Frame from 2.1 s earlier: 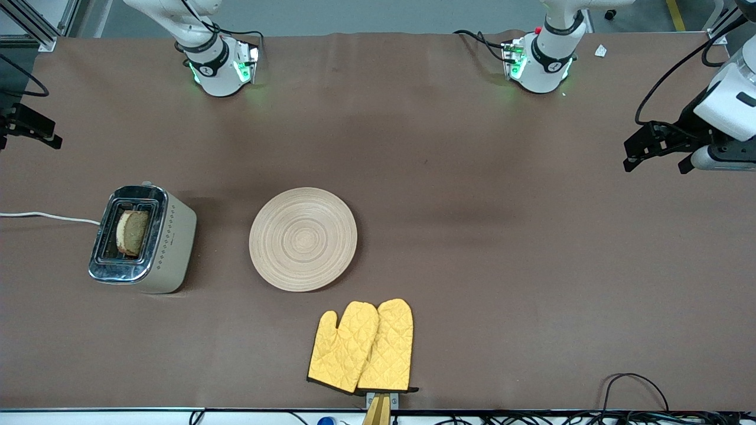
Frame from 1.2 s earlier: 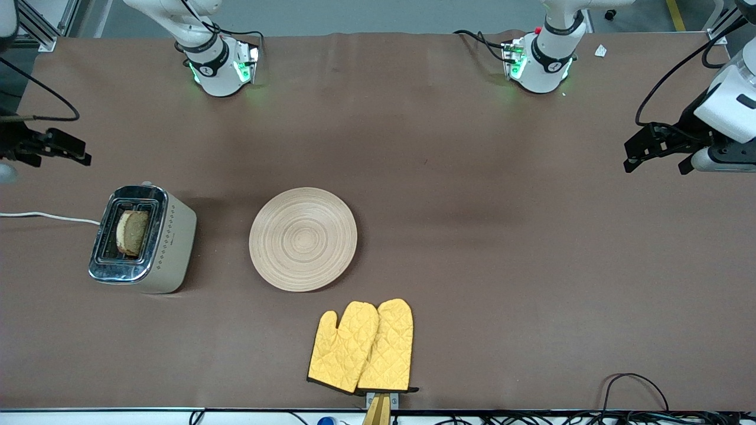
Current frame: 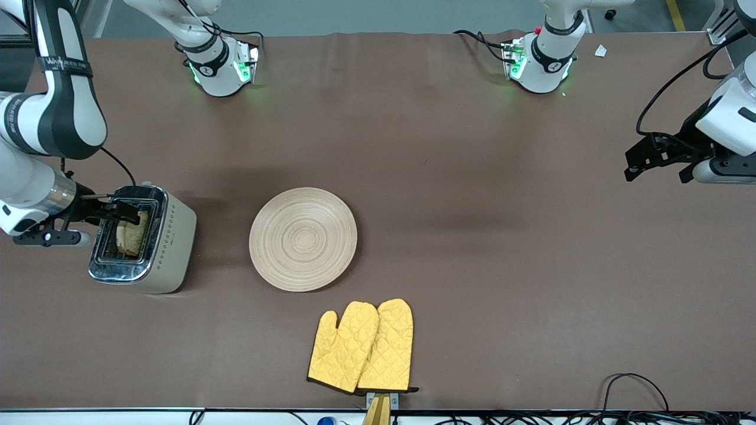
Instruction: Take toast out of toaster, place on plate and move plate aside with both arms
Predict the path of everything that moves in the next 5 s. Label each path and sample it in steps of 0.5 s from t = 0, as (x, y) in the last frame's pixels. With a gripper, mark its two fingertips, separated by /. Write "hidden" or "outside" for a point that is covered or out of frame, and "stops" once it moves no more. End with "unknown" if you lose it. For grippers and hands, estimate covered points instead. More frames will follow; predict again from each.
slice of toast: (131, 234) (130, 233) (126, 231) (117, 222) (164, 230) (224, 233) (284, 232) (306, 234) (292, 240) stops
robot's right gripper: (98, 221)/(135, 220) (116, 227)/(139, 227) (122, 227)/(126, 228) (97, 214)/(101, 214) (137, 219)/(141, 218) (231, 225)/(235, 225) (289, 227)/(292, 228) (299, 225)/(302, 226) (273, 235)/(276, 235) (268, 233)/(278, 235) (244, 231)/(272, 236)

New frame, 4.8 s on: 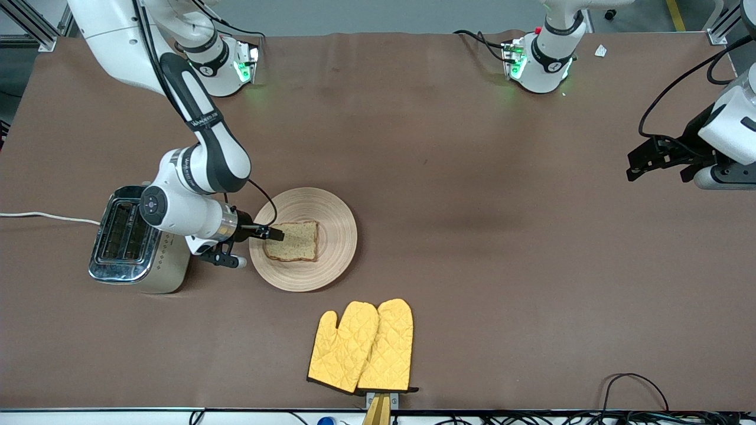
slice of toast: (292, 241) (292, 241) (292, 241) (292, 241) (292, 241) (292, 241) (292, 241) (292, 241) (290, 241) (291, 243) (324, 249)
round wooden plate: (304, 238) (304, 238) (304, 238) (304, 238) (304, 238) (304, 238) (304, 238) (304, 238) (302, 238) (303, 241) (337, 246)
robot's left gripper: (631, 177)/(680, 178) (631, 177)/(680, 178) (608, 170)/(657, 173) (530, 176)/(567, 183) (457, 230)/(485, 228) (397, 249)/(421, 245) (354, 245)/(379, 243) (339, 238)/(364, 238) (338, 235)/(354, 237) (340, 239)/(345, 240) (374, 249)/(377, 249)
robot's right gripper: (260, 233)/(281, 237) (220, 231)/(250, 233) (136, 212)/(175, 213) (45, 177)/(90, 177) (42, 173)/(91, 171) (44, 169)/(93, 168) (43, 169)/(93, 168) (36, 169)/(86, 168) stops

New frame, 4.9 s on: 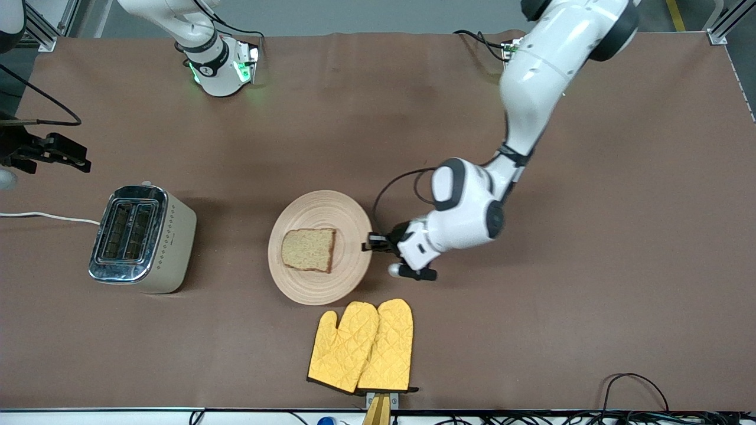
slice of toast: (308, 250) (386, 243) (478, 247) (514, 250) (520, 250) stops
round wooden plate: (320, 247) (401, 242) (494, 247) (531, 250) (537, 249) stops
robot's left gripper: (360, 247)/(363, 248) (451, 254)/(453, 255) (551, 257)/(552, 258) (584, 257)/(584, 258) (582, 254)/(582, 255) (591, 255)/(592, 259) (628, 251)/(638, 263) (609, 259)/(640, 278) (582, 234)/(628, 246) (626, 185)/(680, 190) (625, 173)/(678, 176)

